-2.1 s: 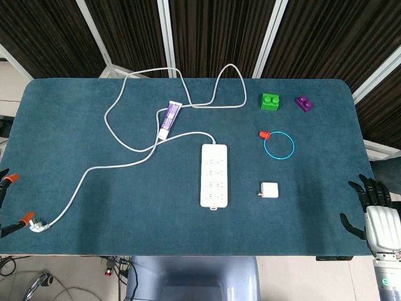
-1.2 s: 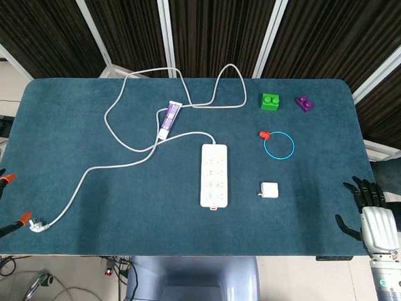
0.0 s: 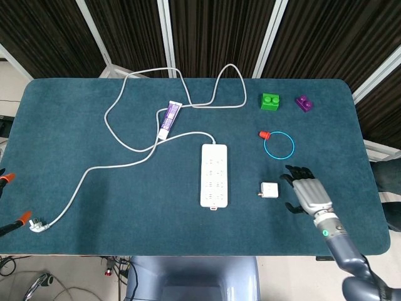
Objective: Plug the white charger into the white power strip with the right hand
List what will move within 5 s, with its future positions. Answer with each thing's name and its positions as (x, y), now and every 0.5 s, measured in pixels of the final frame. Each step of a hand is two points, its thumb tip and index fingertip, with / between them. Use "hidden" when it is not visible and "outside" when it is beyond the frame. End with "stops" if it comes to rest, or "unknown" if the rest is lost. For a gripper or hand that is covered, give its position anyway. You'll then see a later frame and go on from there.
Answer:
right robot hand: (286, 204)/(280, 177) (274, 201)/(269, 178) (276, 205)/(271, 182) (276, 205)/(271, 183) (274, 202)/(270, 180) (270, 194)/(268, 179) (271, 194)/(268, 179) (279, 198)/(276, 181) (292, 207)/(289, 188) (286, 213)/(282, 193) (282, 210)/(279, 191)

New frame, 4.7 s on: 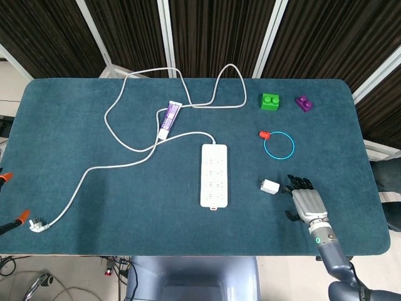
white charger: (270, 187) (267, 186) (263, 183) (259, 181) (259, 181) (259, 181) (259, 181) (259, 181) (259, 180) (258, 180) (255, 176)
right robot hand: (286, 211)/(282, 192) (280, 209)/(276, 190) (275, 206)/(271, 187) (273, 200)/(271, 173) (269, 196)/(272, 159) (254, 191)/(260, 163) (252, 184)/(258, 165) (255, 184)/(261, 169) (255, 184)/(262, 172) (253, 183)/(260, 172) (251, 180)/(256, 168)

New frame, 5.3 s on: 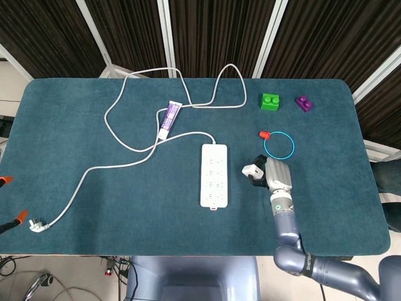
white charger: (253, 172) (240, 164) (231, 163) (229, 166) (229, 167) (227, 167) stops
right robot hand: (249, 176)/(254, 164) (238, 169)/(239, 155) (229, 169)/(229, 155) (227, 173)/(225, 159) (226, 174)/(223, 160) (224, 174)/(222, 161) stops

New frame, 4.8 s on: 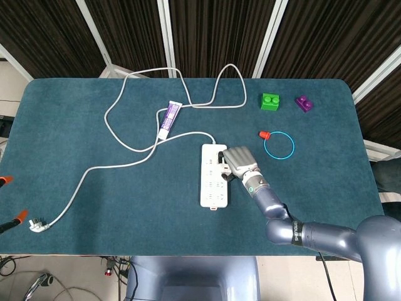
robot's right hand: (228, 164) (229, 163) (227, 165) (226, 166) (225, 168) (223, 168) (227, 170) (225, 171) (226, 170) (226, 173) (228, 174)

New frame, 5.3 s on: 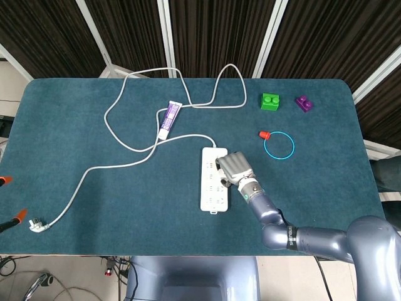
right robot hand: (222, 181)/(218, 168) (224, 184)/(218, 168) (226, 187)/(216, 159) (236, 190)/(224, 155) (247, 194)/(235, 159) (246, 199)/(232, 168) (242, 203)/(227, 175) (238, 203)/(224, 174) stops

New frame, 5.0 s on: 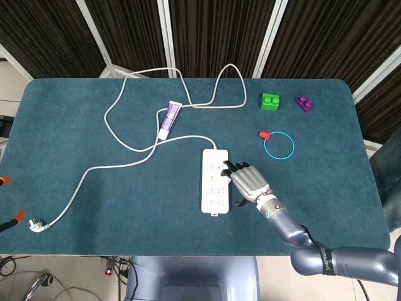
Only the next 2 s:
right robot hand: (235, 203)/(221, 175) (236, 203)/(222, 175) (245, 187)/(239, 152) (286, 198)/(287, 155) (320, 227)/(324, 186)

